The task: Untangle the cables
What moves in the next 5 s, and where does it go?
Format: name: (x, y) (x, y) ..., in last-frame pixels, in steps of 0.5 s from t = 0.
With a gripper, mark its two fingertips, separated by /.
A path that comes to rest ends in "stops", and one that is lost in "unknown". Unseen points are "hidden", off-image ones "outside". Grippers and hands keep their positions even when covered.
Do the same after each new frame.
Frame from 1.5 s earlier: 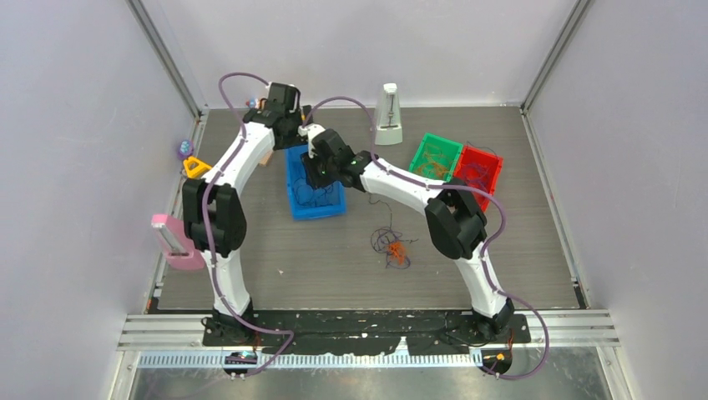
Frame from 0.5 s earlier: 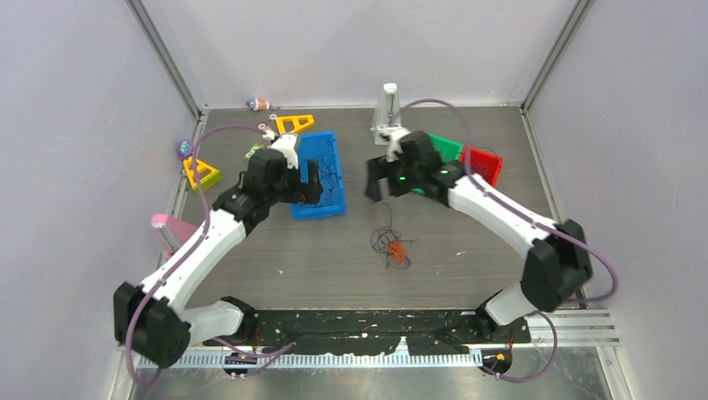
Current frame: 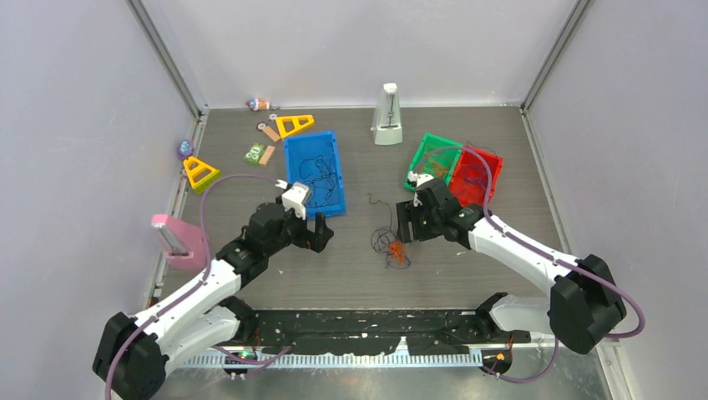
orange cable: (396, 252) (389, 256) (382, 259) (381, 256) (381, 256) (381, 256) (376, 255) (380, 238) (380, 235) (395, 219) (409, 212)
purple cable: (391, 248) (383, 251) (376, 254) (379, 254) (381, 256) (381, 255) (376, 257) (376, 254) (374, 252) (366, 236) (357, 232)
black cable: (387, 232) (377, 235) (366, 238) (371, 239) (375, 241) (375, 242) (371, 241) (367, 228) (363, 228) (361, 217) (354, 214)
robot's left gripper: (307, 219)/(333, 231) (317, 221)/(340, 237) (325, 231)/(347, 248) (343, 241)/(362, 257) (361, 244)/(374, 255) (363, 249)/(376, 260) (353, 248)/(366, 258) (349, 238)/(363, 253) (357, 228)/(373, 251) (364, 224)/(365, 225) (323, 215)/(324, 215)
robot's right gripper: (398, 236)/(420, 231) (386, 250)/(390, 248) (370, 248)/(383, 242) (394, 249)/(414, 245) (399, 251)/(420, 247) (383, 261)/(399, 255) (380, 257)/(381, 257) (387, 238)/(388, 237) (382, 238)/(383, 237) (406, 226)/(406, 226) (472, 211)/(473, 212)

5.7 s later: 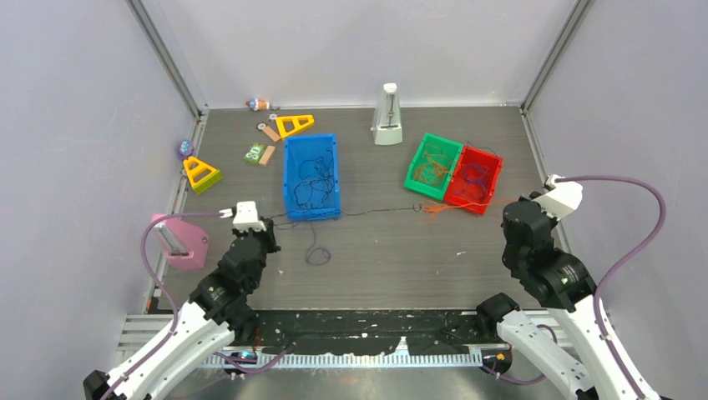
orange cable: (451, 207) (408, 232) (396, 247) (395, 249) (406, 239) (424, 220) (431, 209) (427, 194) (420, 183) (417, 188) (427, 206)
purple cable: (309, 242) (303, 243) (309, 241) (309, 241) (302, 240) (290, 237) (295, 240) (315, 237) (330, 251) stops
black cable: (345, 215) (339, 225) (338, 233) (338, 233) (338, 226) (338, 213) (349, 209) (361, 214) (366, 235) (362, 236) (343, 237)
robot's left gripper: (270, 220)/(271, 220) (285, 218)/(285, 218) (299, 219)/(300, 219) (300, 219)/(300, 219) (296, 213)/(296, 213) (261, 208)/(262, 208) (285, 211)/(285, 211) (317, 208)/(337, 221) (361, 189)/(377, 213) (396, 198)/(396, 198) (329, 197)/(329, 197)
robot's right gripper: (523, 206)/(524, 206) (455, 223)/(457, 223) (416, 235)/(445, 231) (386, 247)/(413, 233) (391, 249)/(403, 244) (444, 225)/(445, 225) (454, 210)/(454, 210) (436, 191)/(437, 191) (421, 183)/(422, 183) (419, 185)/(419, 184) (466, 198)/(467, 199)

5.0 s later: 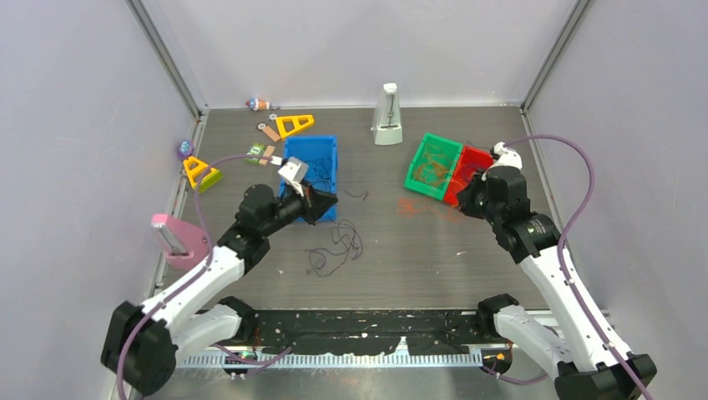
orange cable: (426, 208) (440, 189) (443, 172) (434, 167) stops
black cable: (344, 236) (337, 242) (332, 245) (332, 242) (334, 241) (337, 244) (341, 246) (341, 252) (341, 256) (343, 255) (365, 241)
robot's left gripper: (336, 197)/(337, 197) (302, 206)/(302, 206) (313, 213)/(314, 213) (316, 211)/(317, 211) (323, 212)/(323, 212) (333, 218)/(333, 218) (335, 220)/(336, 221) (339, 222)/(339, 222) (341, 222)/(342, 222) (334, 213)/(352, 223) (320, 221)/(340, 229)
robot's right gripper: (460, 195)/(461, 195) (472, 201)/(473, 201) (454, 154)/(455, 154) (438, 153)/(439, 153) (430, 159)/(442, 162) (419, 143)/(450, 146) (385, 227)/(410, 214) (346, 251)/(362, 234) (334, 254)/(348, 239) (354, 241)/(354, 241) (382, 227)/(383, 226)

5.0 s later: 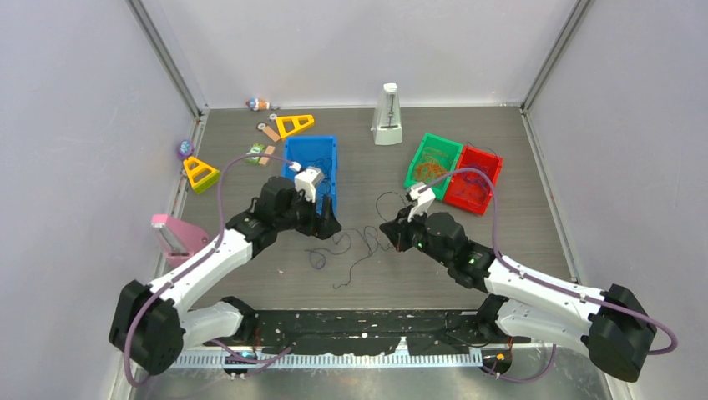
purple cable: (326, 252) (326, 252) (326, 252) (293, 224) (319, 194) (347, 189) (361, 190) (360, 192) (360, 193) (358, 194) (361, 199)
black cable: (365, 241) (367, 241) (379, 242) (434, 222) (403, 221) (391, 238) (393, 242) (389, 233) (392, 234) (403, 239) (398, 236)
robot's left gripper: (321, 219)/(341, 226) (332, 224)/(349, 234) (335, 234)/(336, 234) (280, 192)/(281, 192) (295, 168)/(295, 168) (332, 166)/(332, 167) (339, 171)/(339, 171) (347, 176)/(347, 176) stops
robot's right gripper: (381, 226)/(382, 226) (383, 231)/(383, 231) (413, 221)/(413, 221) (466, 216)/(467, 216) (389, 223)/(391, 222) (389, 212)/(416, 202) (406, 243)/(436, 234) (412, 214)/(444, 202) (417, 227)/(448, 216) (417, 215)/(450, 203) (392, 230)/(419, 218)

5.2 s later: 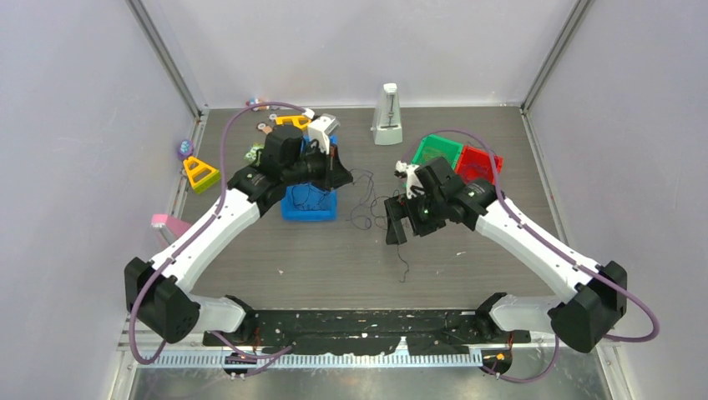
purple cable: (363, 201) (366, 186) (365, 174) (362, 182) (359, 196) (362, 205) (390, 190) (419, 175) (452, 169) (471, 178) (469, 177)
black cable: (394, 234) (396, 230) (393, 235) (388, 239) (378, 239) (370, 240) stops
robot's left gripper: (353, 177)/(353, 177) (356, 161)/(357, 162) (356, 153)/(356, 153) (343, 159)/(362, 167) (328, 176)/(352, 185) (294, 218)/(323, 223) (284, 212)/(316, 217) (293, 216)/(322, 222) (319, 225)/(348, 234) (337, 230)/(366, 239) (342, 234)/(372, 243)
robot's right gripper: (388, 241)/(414, 231) (401, 260)/(429, 250) (421, 242)/(450, 223) (416, 254)/(446, 239) (383, 210)/(412, 202) (352, 195)/(378, 187) (349, 215)/(375, 205) (383, 197)/(383, 197) (459, 164)/(460, 164) (463, 175)/(474, 182) (439, 159)/(467, 170)

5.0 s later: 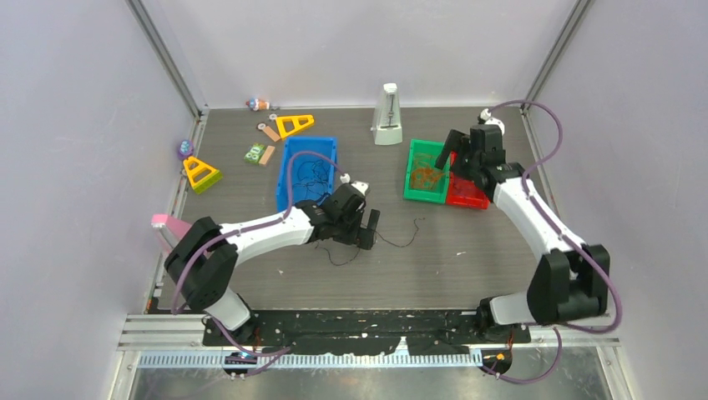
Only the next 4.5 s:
black cable: (370, 240) (370, 240) (369, 240) (366, 241) (353, 235) (338, 203) (328, 154) (320, 152) (312, 180) (311, 182)
robot's left gripper: (342, 235)/(372, 243) (345, 240)/(370, 247) (355, 244)/(366, 247) (367, 246)/(367, 246) (356, 231)/(356, 231) (326, 200)/(327, 200) (306, 160)/(307, 160) (309, 147)/(309, 147) (298, 198)/(298, 198) (306, 184)/(307, 184)
robot's right gripper: (439, 161)/(467, 172) (410, 225)/(439, 226) (401, 236)/(421, 234) (400, 235)/(401, 235) (382, 210)/(396, 209) (391, 194)/(422, 193) (405, 192)/(436, 192) (407, 192)/(438, 192) (407, 193)/(438, 192) (404, 197)/(435, 196)

